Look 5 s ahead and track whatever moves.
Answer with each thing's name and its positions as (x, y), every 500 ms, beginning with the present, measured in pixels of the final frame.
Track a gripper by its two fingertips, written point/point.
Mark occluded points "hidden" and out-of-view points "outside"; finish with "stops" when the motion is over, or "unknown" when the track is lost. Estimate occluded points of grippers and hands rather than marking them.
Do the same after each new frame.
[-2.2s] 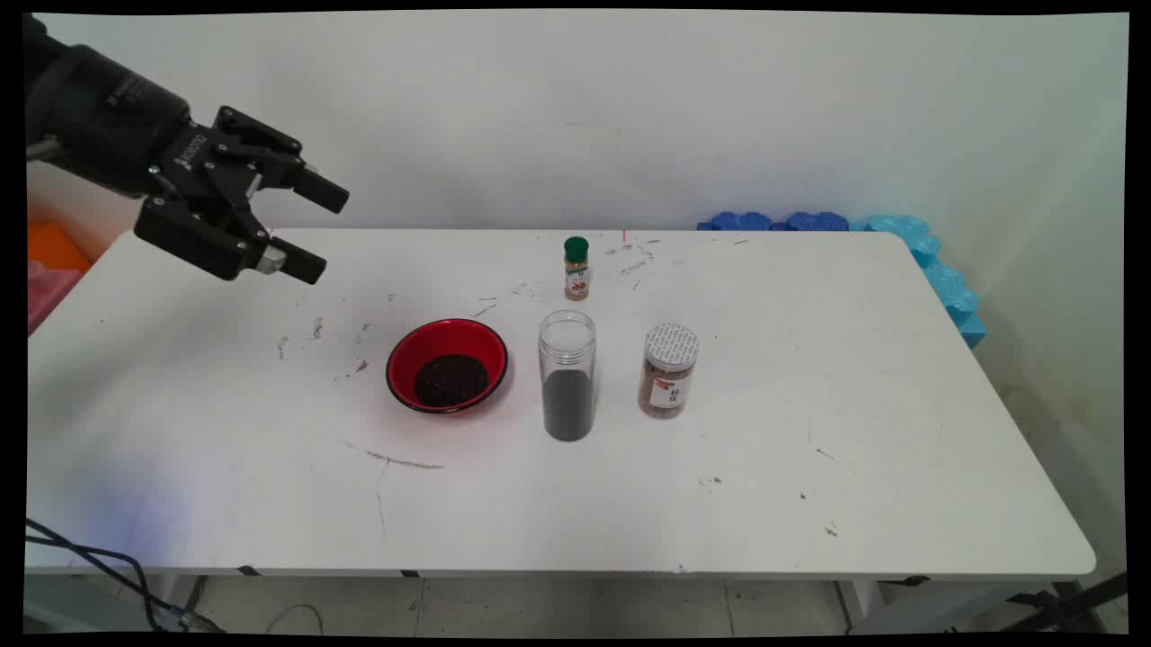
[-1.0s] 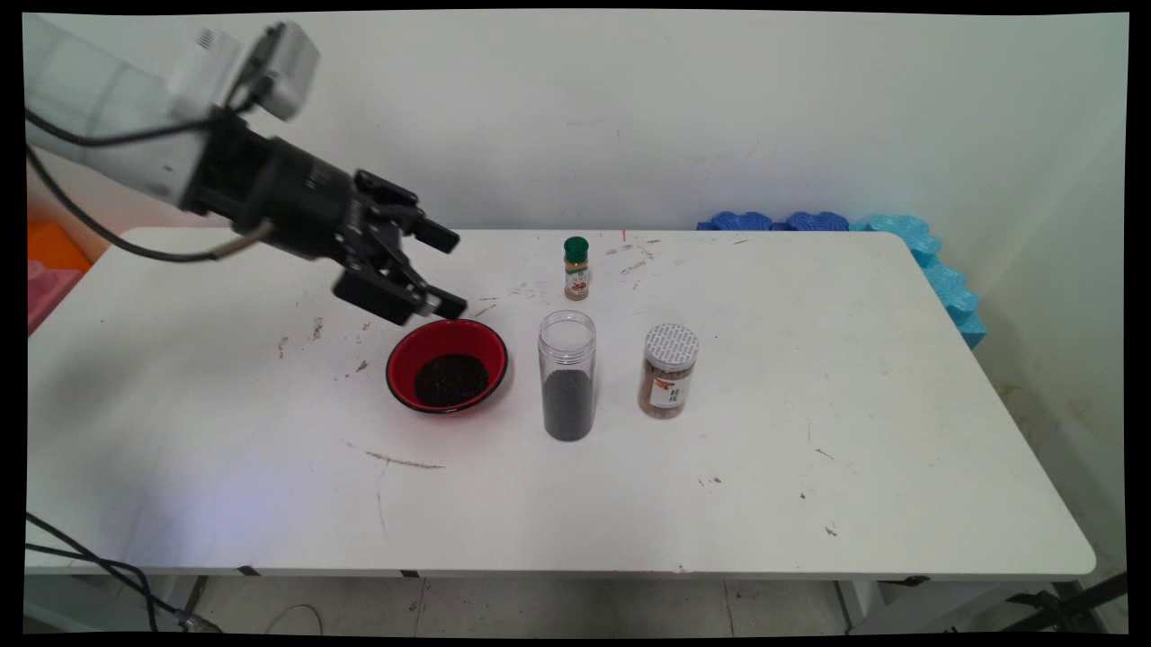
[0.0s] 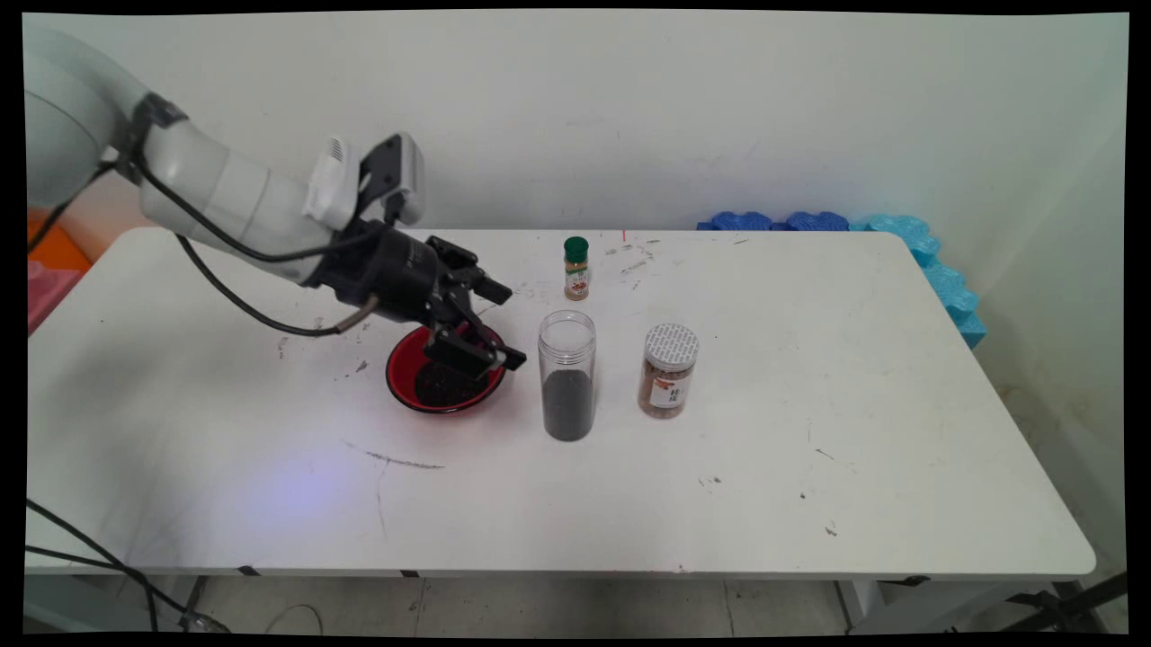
clear jar of dark grains: (567, 374) (567, 374) (567, 374) (567, 374) (568, 376) (573, 377) (567, 374) (555, 358) (529, 334) (498, 320) (474, 317)
black two-finger gripper: (509, 295)/(523, 359) (524, 312)/(539, 376) (540, 328)/(554, 391) (553, 335)/(567, 395) (565, 341)/(577, 394) (571, 347)/(582, 388) (566, 343)/(575, 385) (553, 326)/(560, 370) (527, 298)/(534, 347) (495, 282)/(500, 335) (471, 280)/(476, 332)

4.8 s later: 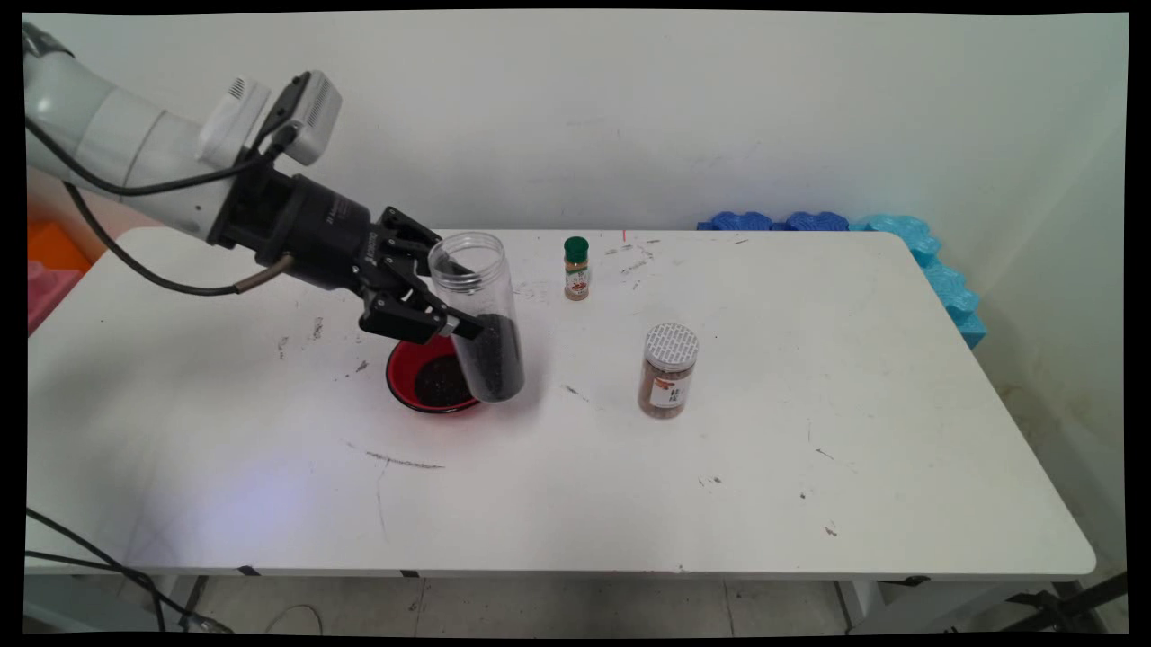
clear jar of dark grains: (478, 315) (468, 322) (457, 329) (459, 339) (460, 352) (468, 355) (477, 356) (485, 356) (490, 358) (496, 359) (502, 355)
black two-finger gripper: (475, 277)/(480, 331) (465, 286)/(470, 333) (455, 295)/(460, 336) (453, 307)/(464, 333) (457, 327)/(468, 336) (460, 336)/(474, 330) (460, 343)/(482, 322) (460, 350)/(489, 317) (460, 354)/(493, 316) (461, 356)/(497, 312) (465, 356)/(498, 307)

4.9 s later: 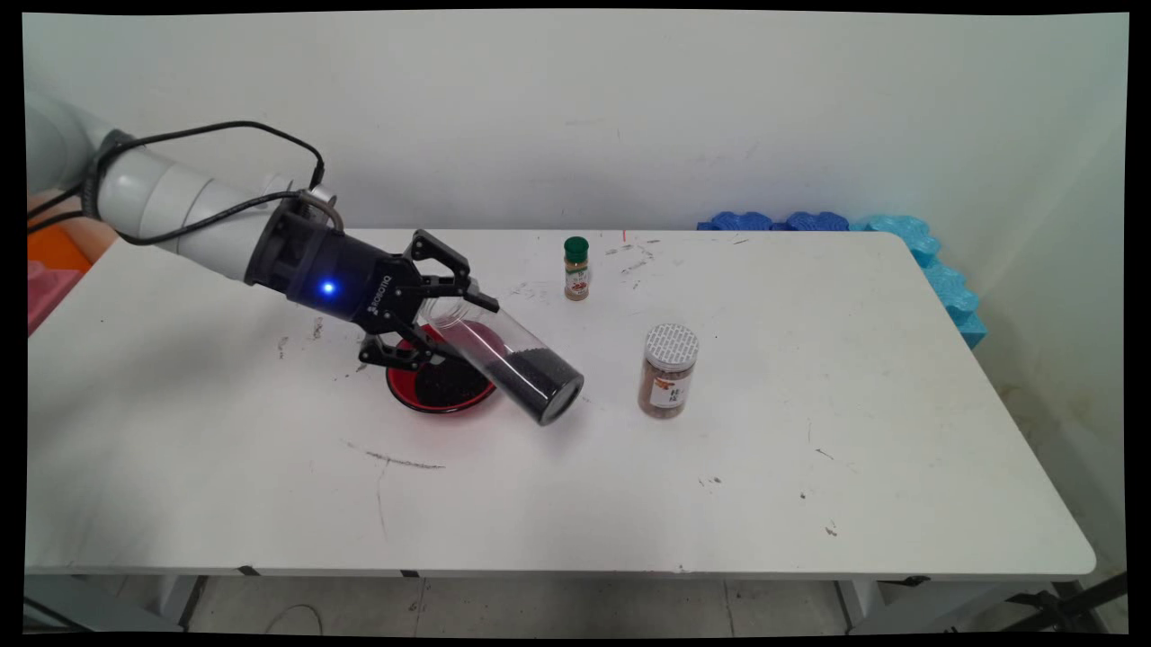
clear jar of dark grains: (502, 356) (505, 352) (509, 345) (513, 337) (516, 328) (519, 318) (524, 300) (527, 287) (529, 278) stops
black two-finger gripper: (464, 356)/(498, 307) (469, 358)/(500, 304) (476, 355)/(501, 300) (482, 351)/(503, 295) (487, 347)/(504, 290) (492, 341)/(506, 283) (499, 327)/(507, 268) (502, 314)/(509, 259) (505, 305)/(509, 252) stops

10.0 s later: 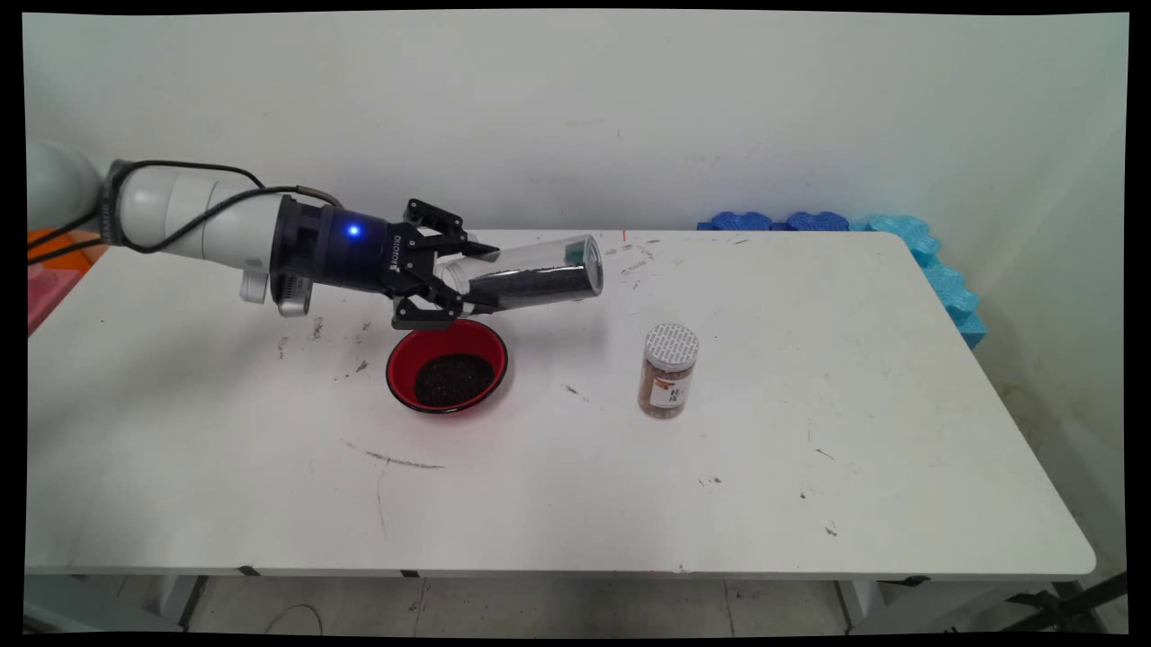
black two-finger gripper: (496, 302)/(500, 250) (493, 307)/(500, 252) (494, 309)/(505, 251) (500, 305)/(513, 248) (502, 302)/(519, 243) (500, 300)/(520, 244) (497, 298)/(520, 245) (495, 296)/(520, 246) (497, 285)/(520, 245) (501, 281)/(523, 246) (505, 284)/(526, 257)

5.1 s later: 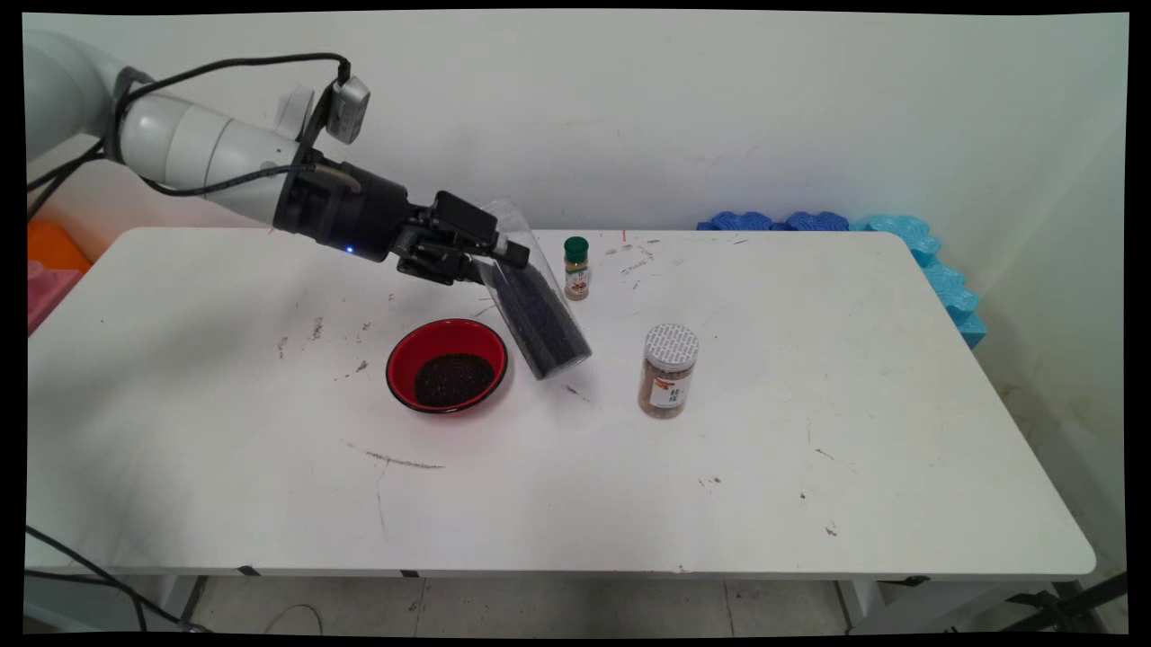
clear jar of dark grains: (530, 291) (530, 304) (523, 306) (522, 306) (521, 307) (520, 308) (521, 312) (522, 317) (535, 321) (548, 325) (556, 350)
black two-finger gripper: (505, 284)/(527, 259) (513, 289)/(527, 277) (514, 284)/(527, 284) (515, 282)/(525, 294) (516, 279)/(523, 304) (516, 277)/(521, 313) (518, 279)/(521, 323) (521, 281)/(521, 333) (533, 286)/(535, 335) (546, 291)/(549, 338) (555, 318)/(557, 364)

